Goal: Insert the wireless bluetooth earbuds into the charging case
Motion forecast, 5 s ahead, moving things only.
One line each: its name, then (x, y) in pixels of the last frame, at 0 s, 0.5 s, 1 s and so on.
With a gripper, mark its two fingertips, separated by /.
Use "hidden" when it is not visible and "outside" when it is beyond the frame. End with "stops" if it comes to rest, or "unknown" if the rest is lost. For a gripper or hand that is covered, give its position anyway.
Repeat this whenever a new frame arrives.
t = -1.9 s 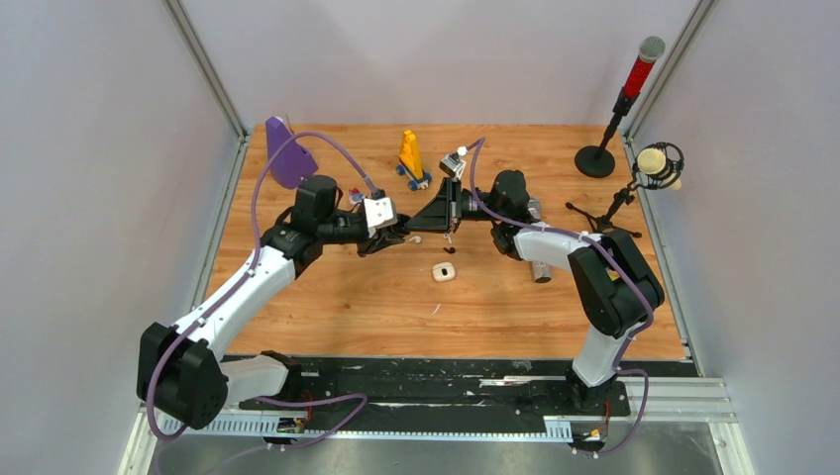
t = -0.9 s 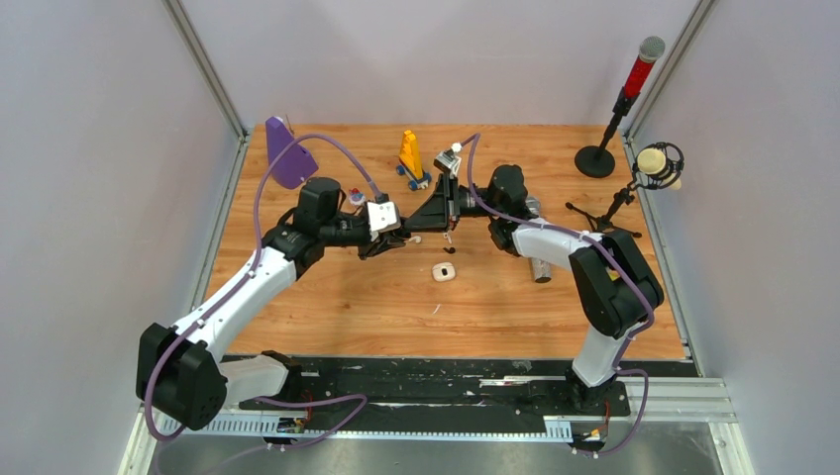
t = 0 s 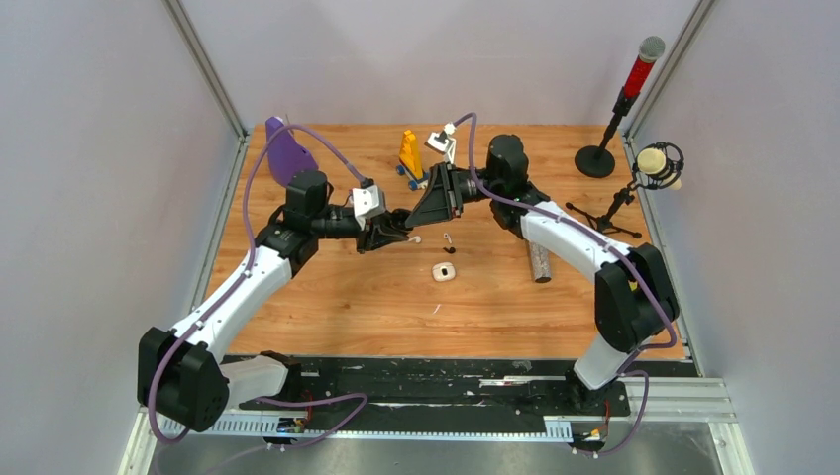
black charging case: (399, 218) (376, 204) stops
robot's left gripper: (406, 227)/(408, 236) (384, 214)/(386, 223) stops
robot's right gripper: (406, 221)/(405, 220) (464, 203)/(466, 193) (465, 247)/(469, 242) (457, 257)/(464, 252) (447, 253)/(456, 247) (446, 252)/(453, 248) (445, 253)/(448, 250) (446, 238)/(449, 235) (447, 243)/(455, 240) (444, 255)/(453, 254) (441, 261)/(450, 260)

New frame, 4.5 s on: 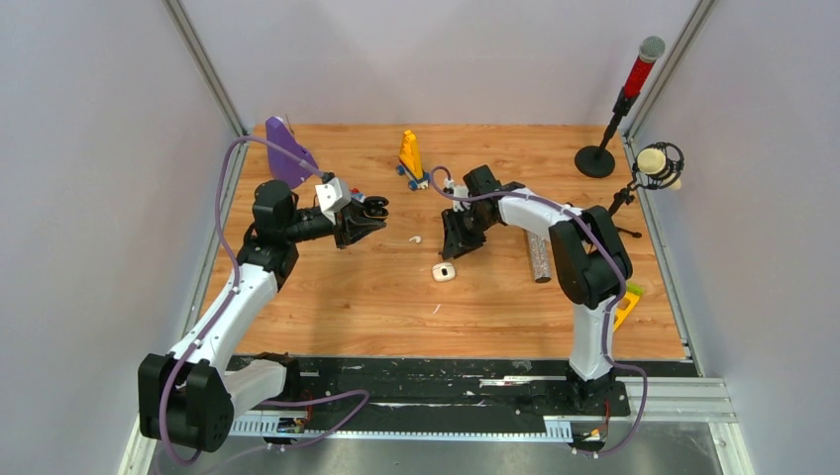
black charging case: (375, 206) (375, 206) (375, 206) (376, 208) (377, 209) (377, 210) (382, 217) (387, 224) (391, 231) hidden (392, 227)
black earbud: (445, 253) hidden hidden (442, 252) (442, 252) (443, 248) (444, 222) (446, 197) hidden hidden hidden
robot's left gripper: (383, 214)/(386, 223) (383, 214)/(386, 223) (383, 215)/(386, 224) (383, 216)/(386, 225) (383, 217)/(386, 226) (383, 217)/(386, 226) (386, 219)/(389, 228) (393, 234)/(395, 242) (399, 241)/(400, 250) stops
robot's right gripper: (444, 257)/(452, 256) (441, 261)/(450, 259) (442, 253)/(451, 251) (442, 248)/(449, 246) (442, 248)/(449, 246) (443, 248)/(447, 247) (446, 231)/(450, 229) (454, 184)/(457, 179) (416, 218)/(417, 211) (404, 233)/(405, 227) (399, 234)/(400, 227)

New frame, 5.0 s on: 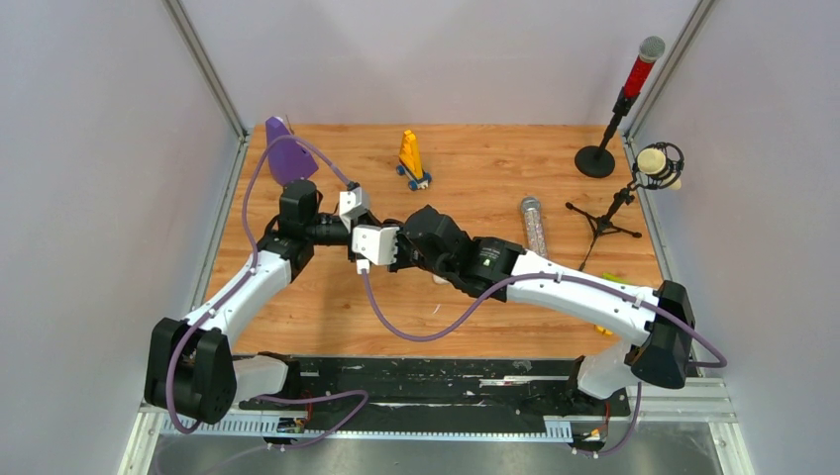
robot's right gripper: (399, 234)/(399, 228) (397, 236)/(398, 229) (397, 248)/(398, 237) (390, 225)/(396, 202) (414, 205)/(424, 186) (402, 209)/(409, 192) (402, 234)/(406, 216) (428, 219)/(436, 197) (469, 222)/(481, 203) stops

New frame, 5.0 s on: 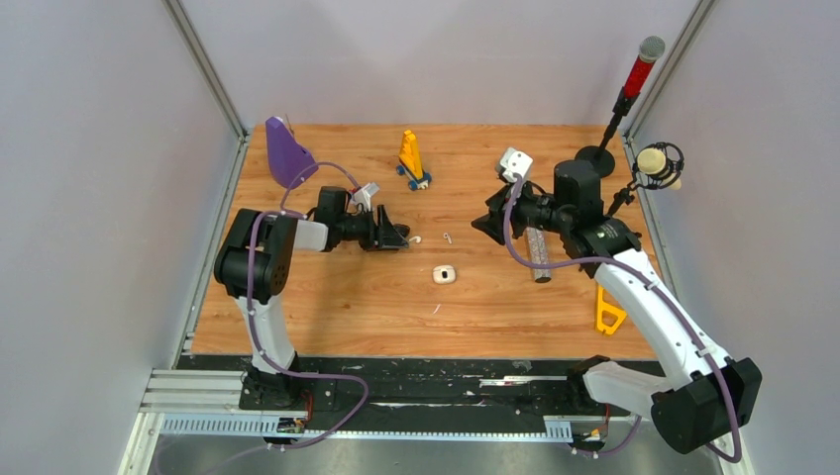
white charging case: (444, 274) (444, 274) (444, 274) (443, 274) (438, 274) (436, 275) (434, 271) (432, 197) hidden hidden hidden
robot's left gripper: (398, 247)/(407, 244) (391, 243)/(408, 241) (387, 235)/(403, 238) (369, 221)/(383, 243) (366, 223)/(380, 245) (367, 225)/(381, 247) (369, 225)/(382, 246) (386, 179)/(401, 194) (424, 192)/(434, 202) (427, 197)/(431, 201) (426, 201)/(428, 204)
robot's right gripper: (472, 222)/(484, 203) (473, 221)/(486, 202) (460, 236)/(469, 215) (447, 278)/(447, 255) (446, 283)/(443, 265) (446, 286)/(439, 264) (441, 284)/(437, 269) (439, 197)/(447, 177) (428, 205)/(437, 187) (426, 206)/(435, 188) (422, 220)/(434, 189)

